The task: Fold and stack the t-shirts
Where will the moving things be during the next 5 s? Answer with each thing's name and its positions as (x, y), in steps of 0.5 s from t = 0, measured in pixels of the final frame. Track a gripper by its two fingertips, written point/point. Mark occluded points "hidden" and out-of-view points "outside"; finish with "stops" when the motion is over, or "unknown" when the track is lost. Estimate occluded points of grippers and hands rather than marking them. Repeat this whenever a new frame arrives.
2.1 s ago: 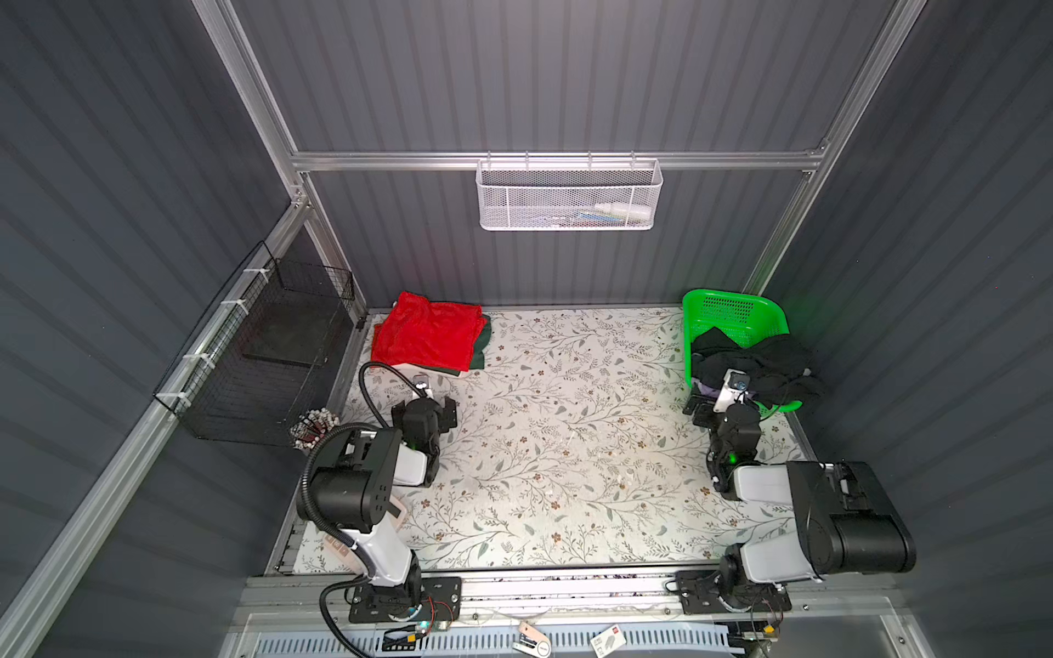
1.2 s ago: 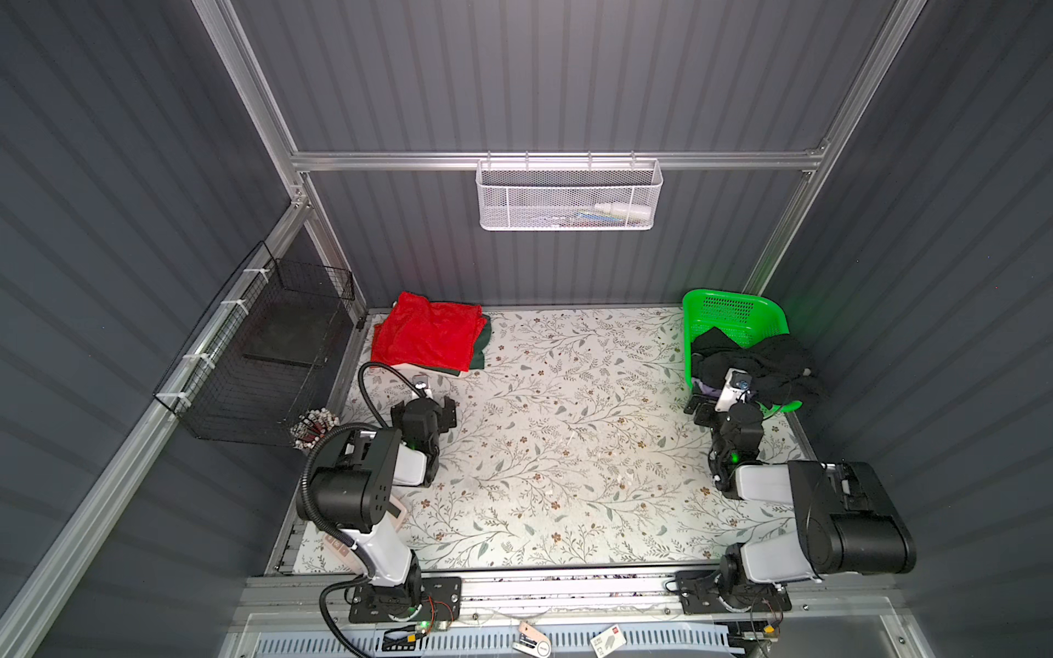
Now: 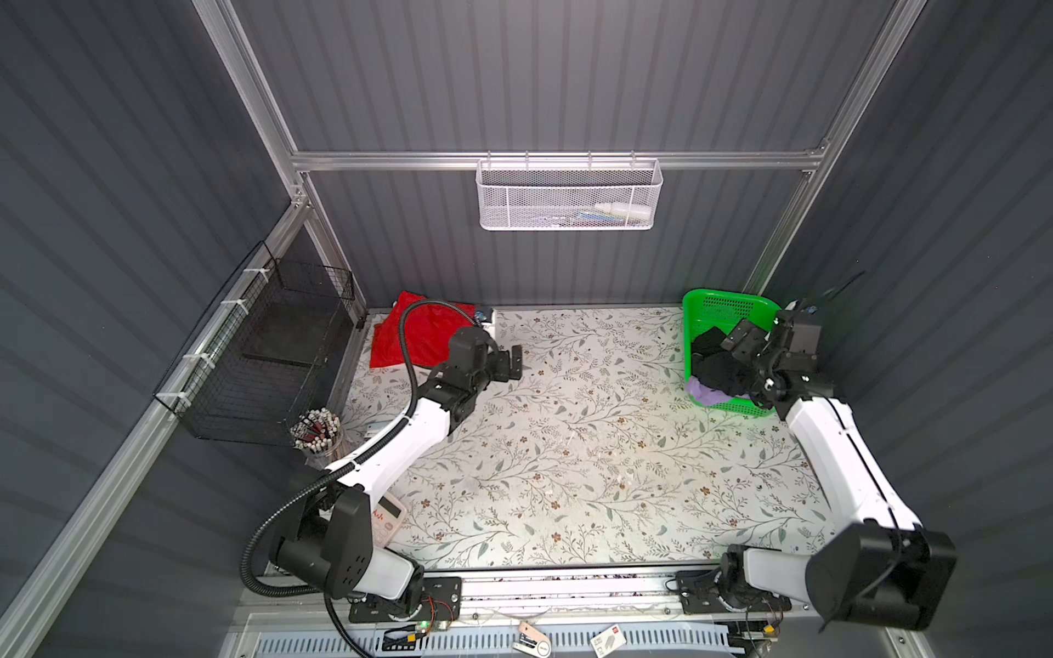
black t-shirt: (747, 364) (740, 364) (740, 364) (740, 364) (690, 365) (640, 367) (638, 378) (635, 378) (610, 341) (586, 316) (539, 309)
green plastic basket: (737, 350) (737, 350) (737, 350) (737, 350) (726, 358) (714, 365) (704, 365) (704, 365) (699, 364) stops
purple t-shirt: (724, 383) (724, 383) (724, 383) (724, 383) (714, 387) (704, 390) (699, 392) (699, 392) (681, 390) (675, 387) (675, 383)
robot's left gripper: (482, 345)/(522, 350) (526, 379)/(561, 386) (527, 390)/(562, 395) (525, 392)/(560, 397) (516, 384)/(553, 386) (512, 381)/(549, 383) (583, 361)/(616, 380) (622, 352)/(629, 358) (602, 298)/(603, 298) (586, 237)/(587, 238) (506, 230)/(507, 231)
robot's right gripper: (736, 329)/(775, 353) (737, 370)/(765, 391) (750, 378)/(754, 381) (756, 365)/(756, 366) (709, 286)/(710, 286) (660, 279)/(660, 278) (631, 294)/(631, 294) (631, 297)/(631, 297) (653, 318)/(672, 324) (711, 387)/(733, 400) (723, 407)/(738, 416)

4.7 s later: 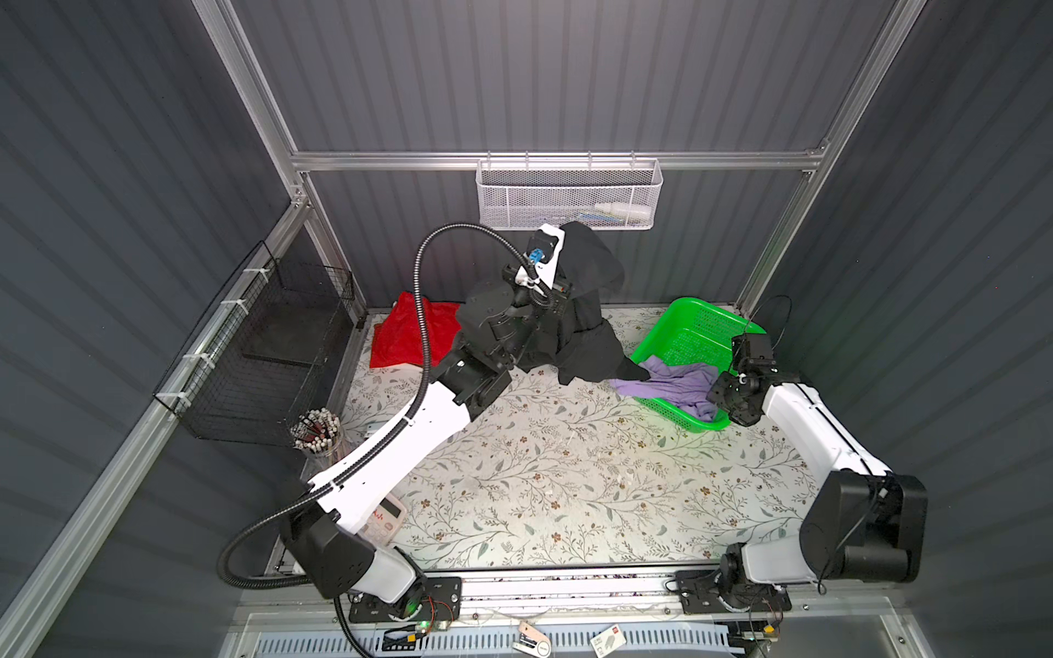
black t-shirt: (577, 313) (513, 307) (526, 327) (532, 348) (530, 372) (528, 396) (528, 399) (528, 401) (528, 401) (527, 403) (535, 410)
green plastic basket: (696, 364) (697, 358) (698, 348) (696, 345) (698, 345) (701, 345) (711, 345) (721, 345) (727, 344) stops
purple t-shirt: (675, 387) (675, 381) (681, 371) (683, 368) (682, 369) (681, 370) (700, 374) (718, 377) (724, 377) stops
robot's left gripper: (559, 246)/(560, 246) (496, 229)/(498, 229) (507, 252)/(509, 253) (513, 277)/(514, 277) (521, 319)/(521, 319) (504, 353)/(530, 356) (504, 356)/(532, 359) (507, 360)/(535, 364) (508, 361)/(537, 365) (485, 358)/(529, 360) (473, 382)/(518, 384)
robot's right gripper: (716, 398)/(736, 410) (728, 404)/(738, 408) (733, 374)/(757, 378) (674, 333)/(703, 344) (642, 338)/(666, 349) (634, 346)/(653, 352) (652, 362)/(659, 363) (674, 372)/(682, 371) (669, 378)/(699, 376) (651, 359)/(690, 357) (621, 367)/(654, 375)

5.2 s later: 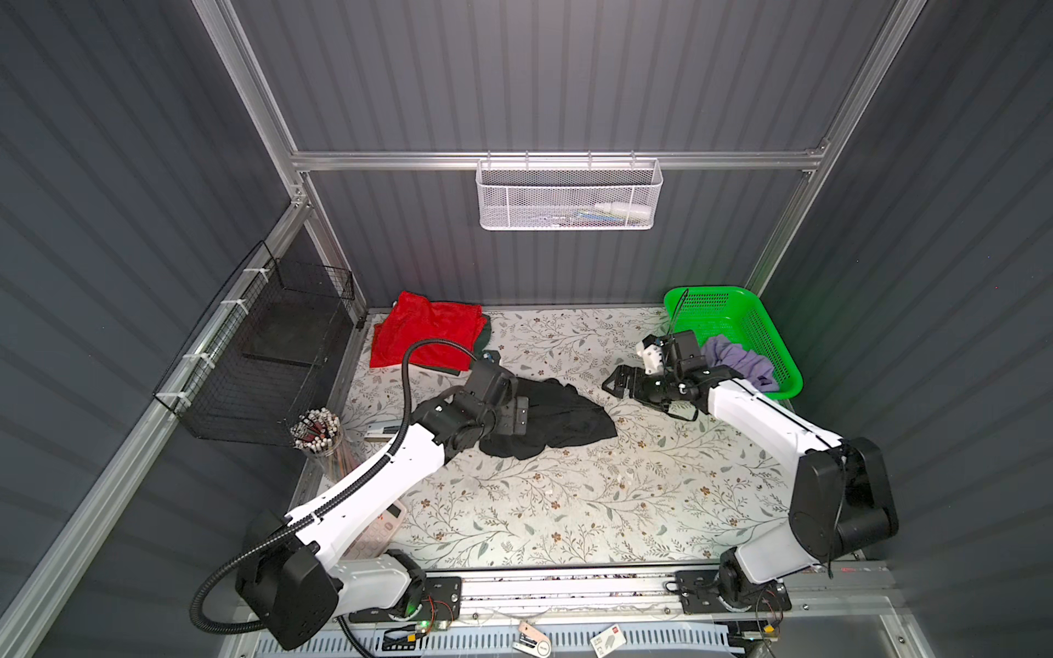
black t-shirt: (543, 416) (543, 416) (543, 415) (537, 404) (502, 415) (502, 415) (500, 416) (502, 408) (510, 392) (562, 358) (561, 400)
robot's left gripper: (480, 407)/(523, 410) (499, 446)/(531, 449) (527, 438)/(527, 438) (499, 364)/(500, 364) (481, 352)/(482, 352) (475, 351)/(476, 351) (461, 354)/(462, 354) (455, 359)/(456, 359) (467, 328)/(469, 329) (480, 308)/(481, 309) (464, 388)/(465, 388)
robot's right gripper: (603, 387)/(633, 397) (583, 395)/(612, 407) (591, 397)/(622, 408) (592, 400)/(625, 410) (553, 417)/(585, 421) (540, 421)/(563, 422) (548, 434)/(561, 434) (556, 439)/(556, 439) (592, 357)/(593, 357) (672, 328)/(673, 328) (674, 405)/(675, 406)

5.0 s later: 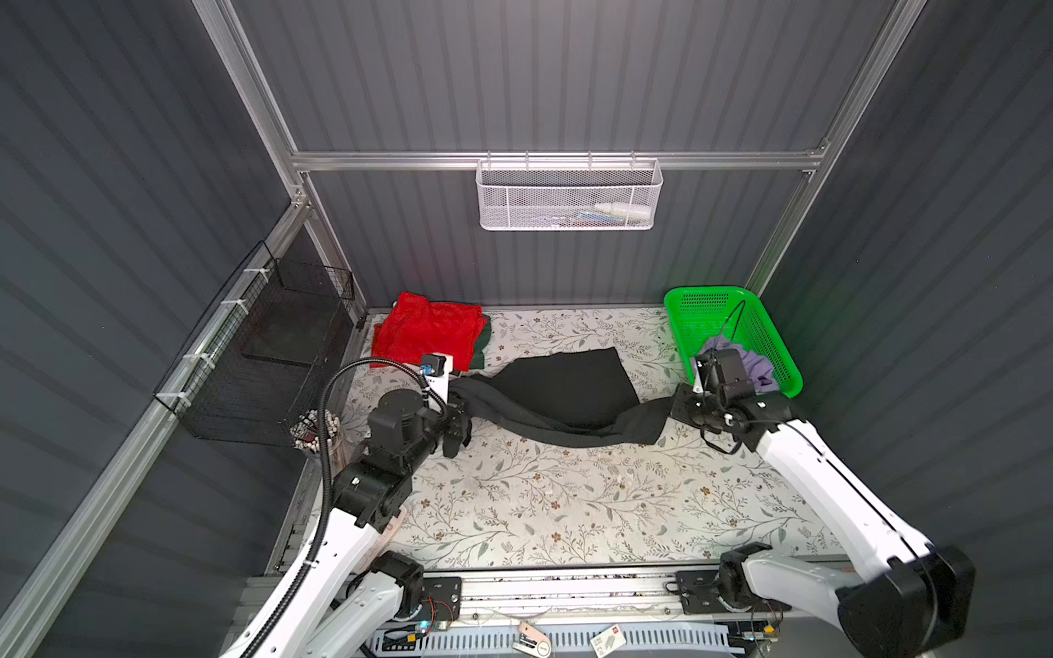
black t-shirt: (561, 400) (568, 390) (575, 381) (592, 413) (583, 420) (589, 423) (589, 423) (587, 426) (586, 428) (584, 432) (579, 440)
robot's left gripper: (464, 388)/(465, 388) (478, 291)/(479, 291) (499, 379)/(499, 380) (488, 434)/(500, 439) (457, 428)/(474, 429) (494, 455)/(509, 454) (506, 456)/(508, 456) (502, 441)/(502, 441) (531, 444)/(532, 444) (514, 489)/(526, 502) (477, 471)/(505, 471)
robot's right gripper: (674, 405)/(675, 406) (664, 286)/(665, 287) (695, 377)/(696, 377) (722, 431)/(723, 431) (729, 455)/(730, 456) (708, 422)/(749, 450) (698, 420)/(738, 445) (683, 416)/(722, 439) stops

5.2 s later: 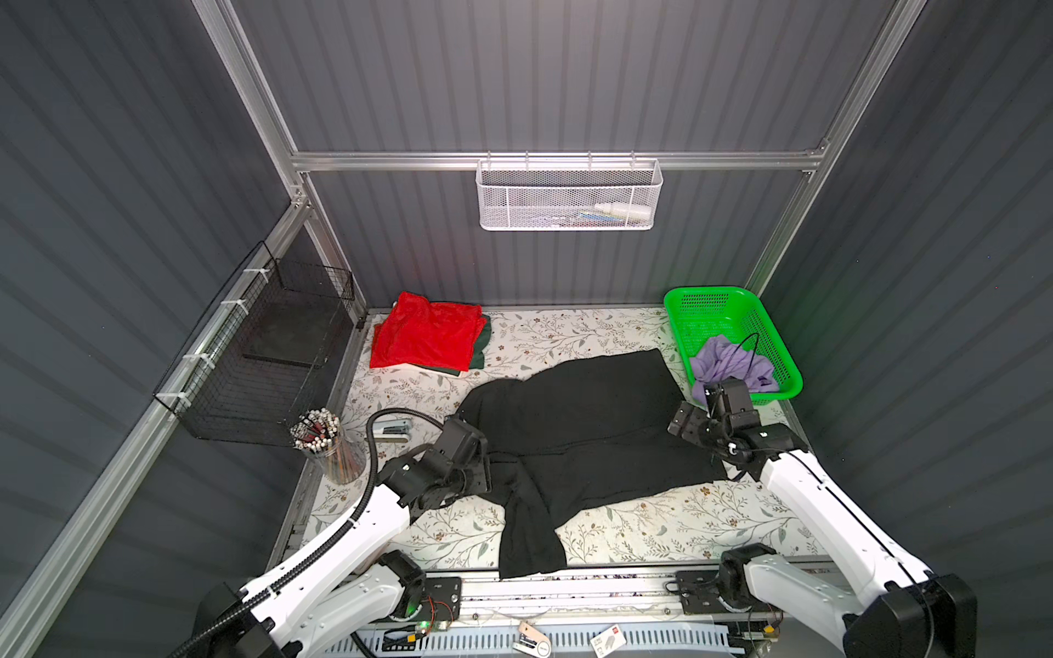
black t-shirt: (577, 443) (577, 443) (577, 443) (577, 443) (577, 443) (575, 444) (570, 448) (562, 450) stops
robot's left gripper: (465, 478)/(491, 473) (468, 479)/(489, 468) (473, 471)/(473, 471) (472, 460)/(472, 460) (454, 478)/(475, 466) (470, 476)/(471, 475) (433, 469)/(433, 469) (417, 477)/(418, 476) (403, 459)/(434, 440) (415, 428)/(451, 410) (431, 413)/(466, 401)
robot's right gripper: (674, 419)/(713, 439) (662, 414)/(700, 432) (658, 409)/(696, 427) (656, 406)/(694, 423) (654, 408)/(692, 423) (654, 407)/(692, 423) (657, 417)/(696, 433) (664, 440)/(704, 459) (665, 459)/(703, 481) (669, 465)/(708, 491) (673, 417)/(710, 443)

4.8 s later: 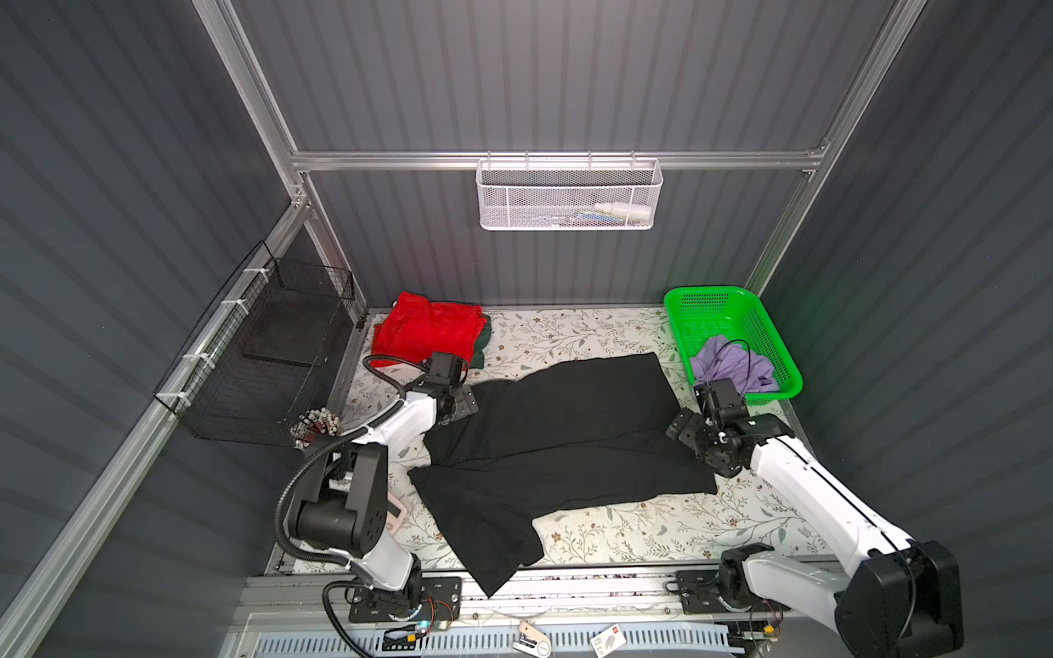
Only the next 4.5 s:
robot's left gripper: (429, 418)/(465, 404) (437, 414)/(465, 404) (461, 393)/(461, 393) (451, 401)/(468, 396) (442, 416)/(461, 410) (455, 403)/(455, 403) (456, 374)/(456, 374) (451, 366)/(451, 366) stops
robot's right gripper: (675, 431)/(712, 458) (667, 407)/(704, 430) (664, 407)/(701, 429) (660, 405)/(697, 427) (656, 402)/(692, 423) (652, 402)/(687, 422) (649, 405)/(684, 425) (646, 400)/(682, 418) (632, 364)/(665, 378) (631, 347)/(659, 356)

